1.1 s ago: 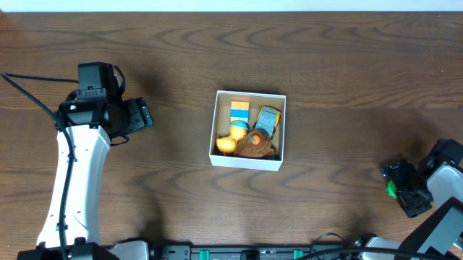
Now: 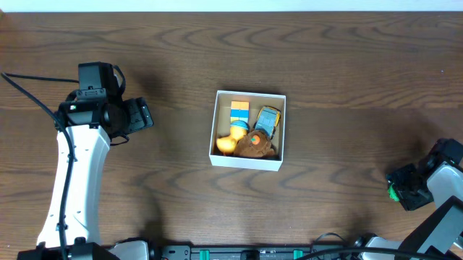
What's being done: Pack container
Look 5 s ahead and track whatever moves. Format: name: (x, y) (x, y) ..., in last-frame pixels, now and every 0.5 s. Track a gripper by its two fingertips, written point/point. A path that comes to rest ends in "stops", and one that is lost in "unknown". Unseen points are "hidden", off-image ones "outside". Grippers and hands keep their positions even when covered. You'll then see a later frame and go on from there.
green round ribbed toy: (397, 192) (397, 192) (375, 155) (277, 111) (245, 121) stops
robot's left gripper: (113, 126)/(145, 116) (113, 126)/(145, 116) (122, 129)/(155, 121) (122, 131)/(155, 123) (122, 131)/(155, 124) (122, 131)/(155, 124) (133, 122)/(170, 120) (129, 115)/(169, 115) (124, 163)/(164, 161) (126, 167)/(165, 165) (126, 167)/(165, 165)
robot's right gripper: (392, 184)/(402, 200) (393, 184)/(402, 199) (369, 147)/(383, 158) (268, 118)/(283, 109) (237, 130)/(251, 118) (234, 131)/(261, 110) (321, 84)/(357, 86) (349, 88)/(389, 95) (348, 147)/(386, 154) (346, 152)/(382, 162) (346, 149)/(382, 159)

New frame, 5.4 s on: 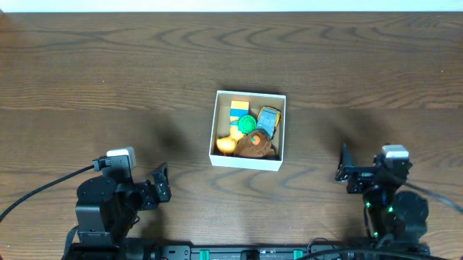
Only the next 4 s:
robot's left gripper: (126, 167)/(165, 165) (126, 167)/(165, 165) (126, 167)/(165, 165) (126, 167)/(165, 165) (126, 167)/(165, 165) (126, 172)/(165, 174) (120, 144)/(161, 145) (118, 147)/(158, 147) (118, 147)/(158, 146)
robot's right gripper: (344, 144)/(384, 144) (334, 143)/(376, 136) (335, 147)/(375, 142) (339, 145)/(378, 144) stops

